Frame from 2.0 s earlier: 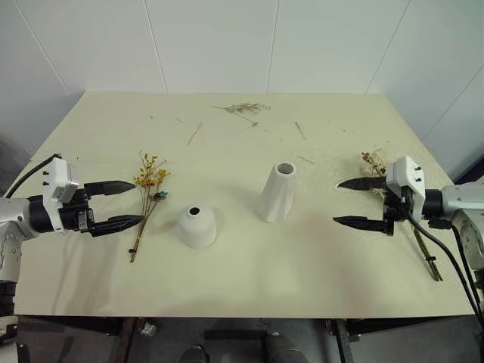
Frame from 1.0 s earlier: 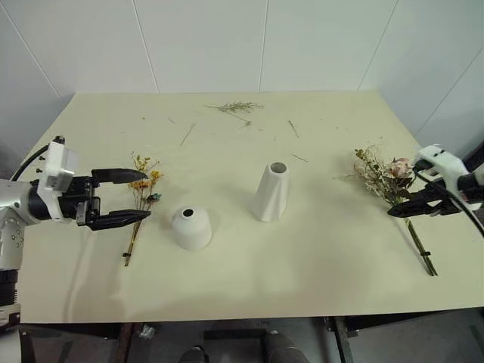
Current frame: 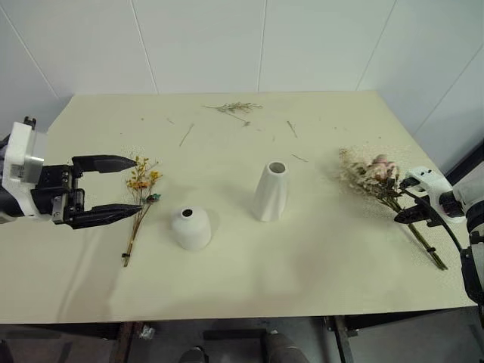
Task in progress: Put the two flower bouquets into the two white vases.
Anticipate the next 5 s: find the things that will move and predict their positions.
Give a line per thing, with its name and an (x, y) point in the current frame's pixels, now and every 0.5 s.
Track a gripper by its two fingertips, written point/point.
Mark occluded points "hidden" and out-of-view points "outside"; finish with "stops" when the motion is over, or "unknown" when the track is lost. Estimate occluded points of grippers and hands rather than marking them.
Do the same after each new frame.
pink rose bouquet: (383, 191) (385, 68) (371, 19) (318, 36) (311, 38) (315, 24) (304, 39) (299, 53) (295, 63) stops
left gripper: (138, 163)/(143, 207) (139, 162)/(144, 203) (142, 155)/(149, 193) (140, 163)/(150, 199) (141, 162)/(151, 199) (142, 162)/(152, 199) (141, 164)/(151, 199) (140, 163)/(152, 198) (139, 160)/(151, 197) (134, 157)/(146, 193) (131, 156)/(144, 192)
right gripper: (398, 213)/(394, 219) (366, 120)/(362, 123) (336, 58)/(332, 61) (290, 82)/(285, 85) (283, 82)/(278, 86) (289, 73)/(284, 78) (277, 87)/(272, 92) (273, 107)/(269, 111) (277, 118)/(268, 127) (290, 117)/(275, 135) (307, 118)/(292, 132)

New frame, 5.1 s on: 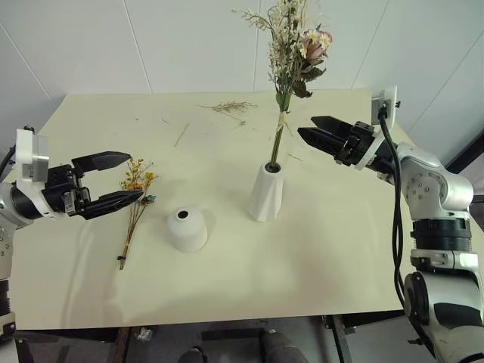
pink rose bouquet: (293, 64) (293, 64) (293, 64) (293, 62) (293, 61) (293, 75) (293, 95) (283, 104) (283, 104) (287, 104) (288, 104)
yellow flower bouquet: (137, 203) (137, 203) (137, 203) (137, 203) (137, 203) (137, 203) (137, 203) (138, 202) (141, 200) (146, 199) (146, 196)
left gripper: (131, 156)/(144, 192) (131, 156)/(144, 192) (131, 157)/(143, 193) (131, 154)/(144, 191) (132, 152)/(144, 189) (133, 153)/(145, 189) (133, 153)/(146, 189) (119, 163)/(136, 195) (92, 196)/(117, 213) (127, 225)/(144, 234) (135, 228)/(143, 231)
right gripper: (311, 119)/(297, 130) (304, 107)/(299, 109) (287, 126)/(283, 128) (282, 118)/(281, 120) (276, 110)/(279, 112) (280, 125)/(280, 130) (287, 147)/(281, 157) (305, 176)/(306, 194) (312, 167)/(320, 201) (315, 174)/(324, 211) (318, 181)/(326, 219)

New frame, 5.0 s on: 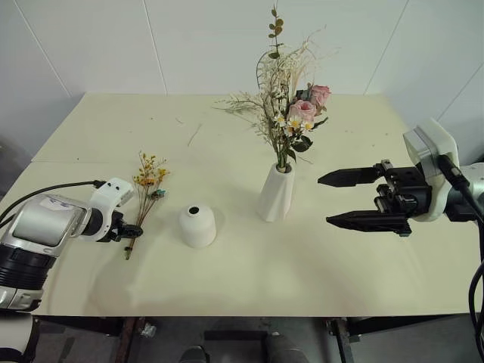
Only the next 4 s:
yellow flower bouquet: (146, 196) (147, 189) (134, 88) (139, 89) (153, 99) (168, 108) (182, 118) (196, 136) (211, 155)
left gripper: (135, 228)/(143, 231) (129, 219)/(132, 221) (150, 163)/(153, 165) (166, 167)/(169, 169) (181, 174)/(185, 177) (196, 182)/(200, 185) (203, 191)/(206, 194) (194, 187)/(204, 201) (183, 181)/(200, 209)
right gripper: (318, 181)/(326, 219) (319, 181)/(327, 220) (321, 180)/(327, 215) (321, 179)/(324, 212) (319, 178)/(321, 209) (317, 178)/(318, 207) (315, 177)/(315, 206) (312, 177)/(312, 206) (309, 175)/(309, 205)

